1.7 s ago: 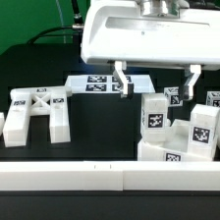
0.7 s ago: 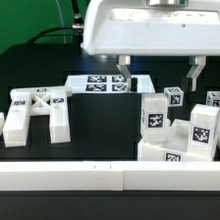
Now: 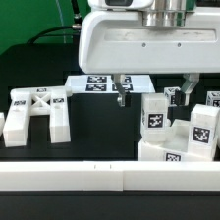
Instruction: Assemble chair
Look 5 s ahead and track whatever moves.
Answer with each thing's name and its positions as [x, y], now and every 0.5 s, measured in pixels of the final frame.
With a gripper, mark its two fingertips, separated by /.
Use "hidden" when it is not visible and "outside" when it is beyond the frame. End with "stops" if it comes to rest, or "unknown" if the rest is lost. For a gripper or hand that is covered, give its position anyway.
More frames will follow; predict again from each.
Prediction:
white chair leg: [154, 119] [154, 119] [156, 119] [159, 119] [162, 118] [163, 118] [163, 118] [163, 118] [161, 119] [161, 119] [163, 119]
white chair leg: [203, 132] [202, 132] [204, 130] [208, 129] [211, 127] [212, 126] [212, 126] [212, 126] [210, 127] [210, 126] [213, 123]
white chair seat: [176, 145] [175, 145] [177, 144] [181, 143] [185, 142] [185, 142] [185, 142] [185, 142] [184, 142] [183, 142] [186, 140]
gripper: [130, 105]/[176, 104] [143, 105]/[164, 105] [144, 105]/[165, 105] [153, 103]/[172, 107] [152, 103]/[176, 108] [141, 104]/[188, 108] [140, 108]/[188, 108] [139, 110]/[182, 106] [150, 110]/[170, 108] [151, 109]/[172, 109] [155, 107]/[175, 110]

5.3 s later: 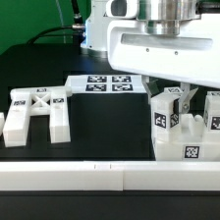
gripper: [159, 106]/[177, 110] [158, 106]/[180, 112] [148, 105]/[192, 112] [144, 108]/[192, 108] [147, 110]/[190, 106] [148, 110]/[179, 105] [155, 109]/[173, 107] [159, 107]/[180, 108] [162, 106]/[181, 109] [164, 105]/[181, 110] [151, 104]/[193, 111]

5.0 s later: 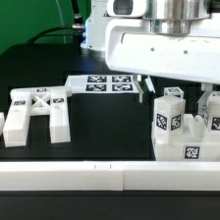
gripper: [151, 104]/[193, 111] [146, 108]/[194, 109] [146, 110]/[188, 106] [158, 109]/[177, 107] [160, 108]/[180, 108] [161, 106]/[181, 110] [164, 106]/[180, 111] [150, 106]/[192, 113] [144, 109]/[191, 110] [146, 111]/[188, 108] [146, 113]/[184, 107]

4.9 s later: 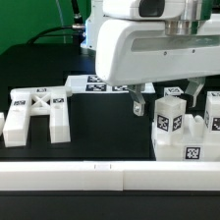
white chair leg: [170, 121] [169, 121] [167, 122] [160, 122] [153, 122] [148, 122] stops
white chair leg: [216, 120] [215, 123] [214, 125] [207, 128] [201, 131] [196, 133] stops
white chair seat: [188, 139] [188, 141] [187, 142] [182, 143] [177, 144] [173, 145] stops
gripper: [146, 113]/[184, 107] [157, 111]/[175, 108] [157, 109]/[179, 109] [154, 107]/[175, 111] [143, 106]/[161, 111] [137, 98]/[177, 107] [138, 93]/[180, 101] [133, 101]/[173, 109] [129, 120]/[168, 130] [127, 131]/[165, 142] [137, 136]/[153, 141]

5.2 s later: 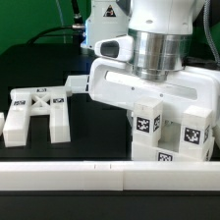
white chair leg: [147, 122] [150, 114] [154, 96] [152, 85] [145, 93] [139, 100] [137, 103] [135, 116] [134, 118] [131, 118] [121, 122]
white chair leg: [196, 133] [199, 126] [206, 106] [205, 93] [197, 97] [190, 100] [187, 102] [180, 114] [178, 115] [174, 115] [167, 125]
white chair seat: [173, 145] [174, 138] [178, 121] [175, 108] [168, 109] [160, 109] [157, 109] [154, 112] [152, 112] [149, 112] [147, 112]
gripper: [141, 138]/[149, 140] [146, 136]/[148, 136] [148, 104]/[150, 104] [141, 101]/[143, 101] [130, 99]/[132, 100] [125, 103]/[127, 103] [122, 101]/[124, 101] [118, 104]/[120, 104] [117, 103]/[120, 103] [116, 103]/[118, 103] [103, 104]/[128, 103]

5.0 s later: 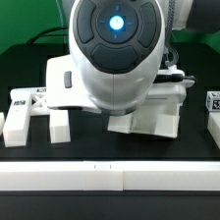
white chair leg: [121, 122] [113, 130] [107, 131] [107, 132] [107, 132] [107, 132] [107, 132] [107, 132] [109, 133] [122, 138] [128, 140]
white chair leg: [167, 125] [155, 134] [150, 132] [150, 133] [150, 133] [150, 133] [150, 133] [150, 133] [153, 133] [166, 137] [171, 138]
white chair seat: [147, 112] [138, 107] [129, 106] [129, 106] [129, 106] [129, 106] [129, 106] [129, 106] [131, 106] [141, 110] [146, 111]
gripper: [103, 104]/[128, 103] [89, 104]/[128, 102] [77, 109]/[116, 106] [74, 120]/[115, 117] [50, 109]/[93, 104] [36, 107]/[81, 104] [21, 102]/[63, 95] [19, 104]/[60, 97] [24, 109]/[62, 103] [46, 116]/[85, 110] [51, 121]/[90, 115]

